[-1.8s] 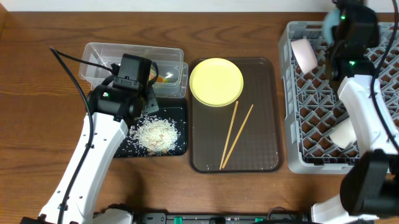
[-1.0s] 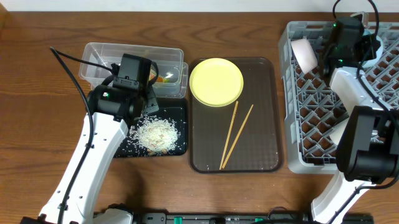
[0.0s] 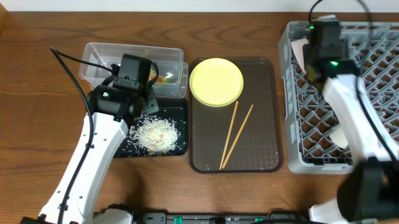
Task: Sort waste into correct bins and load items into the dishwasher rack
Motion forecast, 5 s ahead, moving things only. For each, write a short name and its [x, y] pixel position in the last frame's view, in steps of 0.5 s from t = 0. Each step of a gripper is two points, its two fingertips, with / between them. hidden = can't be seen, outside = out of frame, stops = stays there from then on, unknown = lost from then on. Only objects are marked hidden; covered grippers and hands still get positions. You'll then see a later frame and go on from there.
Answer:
wooden chopstick: [238, 136] [238, 136] [242, 137] [246, 137] [276, 118] [301, 106] [302, 122] [303, 128] stops
wooden chopstick: [229, 135] [229, 135] [229, 135] [229, 135] [229, 135] [229, 135] [229, 135] [229, 135] [231, 136] [250, 127] [287, 105]
robot's right gripper: [316, 50]/[340, 48] [251, 78]/[267, 78] [240, 119]/[255, 120] [245, 133]/[248, 134] [271, 108]/[271, 108] [311, 92]/[311, 92] [287, 80]/[301, 81] [228, 110]/[241, 108] [230, 130]/[237, 130] [240, 129]/[240, 129] [288, 95]/[288, 95]

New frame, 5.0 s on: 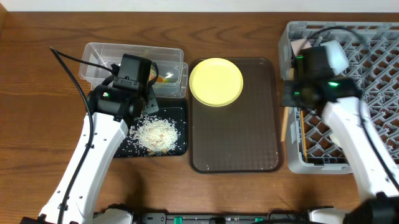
wooden chopstick: [287, 105] [267, 82] [244, 88] [230, 87] [229, 77] [229, 78] [229, 83] [229, 85] [229, 84] [229, 80] [236, 77]
robot's right gripper: [288, 95]/[288, 95] [317, 100]/[317, 100] [300, 87]/[309, 88] [240, 87]/[250, 79] [236, 89]/[248, 73] [234, 83]/[246, 66] [241, 85]/[252, 67] [256, 100]/[263, 81] [253, 99]/[258, 82] [252, 96]/[256, 85] [257, 97]/[257, 97]

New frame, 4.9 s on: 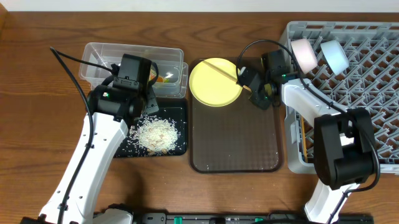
wooden chopstick: [229, 76] [263, 80] [297, 85] [306, 103] [307, 108] [303, 102] [300, 101] [299, 109] [298, 112] stops
robot's right gripper: [256, 94]/[256, 94] [267, 84]/[267, 84] [304, 110]/[304, 110] [304, 133]/[304, 133] [307, 132]/[307, 132] [302, 128]/[302, 128] [301, 132]/[301, 132] [297, 131]/[308, 132] [297, 124]/[308, 125] [286, 105]/[286, 105] [282, 129]/[282, 129]

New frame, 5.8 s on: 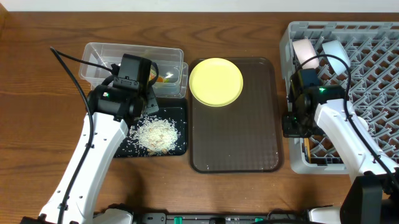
yellow plate: [216, 82] [216, 82] [216, 82] [220, 88] [263, 78] [317, 82] [335, 92] [340, 83] [339, 94] [330, 91] [330, 93]
robot's left gripper: [132, 103]/[150, 99] [132, 103]/[150, 99] [132, 103]/[150, 99] [132, 103]/[150, 99] [132, 103]/[150, 99] [132, 103]/[150, 99] [132, 103]/[150, 99] [132, 103]/[150, 99] [132, 103]/[150, 99] [132, 103]/[150, 99] [129, 97]/[155, 91]
robot's right gripper: [296, 134]/[296, 134] [257, 85]/[266, 84] [237, 86]/[247, 86] [243, 90]/[243, 90] [291, 72]/[291, 72] [368, 72]/[368, 72] [365, 85]/[365, 85] [375, 73]/[375, 73] [372, 81]/[372, 81] [338, 79]/[348, 78] [300, 65]/[318, 63]

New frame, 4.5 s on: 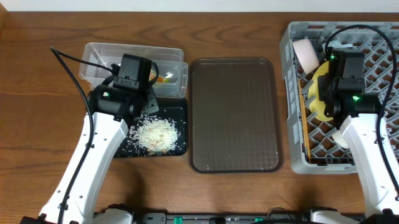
robot's left gripper: [132, 103]/[150, 99] [129, 97]/[155, 91] [128, 115]/[157, 112] [121, 134]/[153, 133] [118, 137]/[151, 135] [118, 137]/[151, 135] [118, 137]/[151, 136] [118, 137]/[151, 136] [118, 137]/[151, 136] [118, 137]/[151, 136] [114, 130]/[147, 130]
robot's right gripper: [338, 79]/[348, 78] [300, 65]/[318, 63] [283, 101]/[313, 101] [295, 109]/[331, 107] [298, 130]/[334, 128] [295, 145]/[331, 144] [294, 131]/[331, 126] [290, 129]/[324, 126] stops

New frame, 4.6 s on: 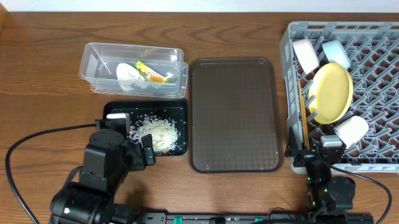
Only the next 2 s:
robot's left gripper: [118, 137]/[151, 136] [113, 129]/[145, 129] [111, 124]/[142, 125] [114, 127]/[145, 128] [114, 127]/[145, 128]

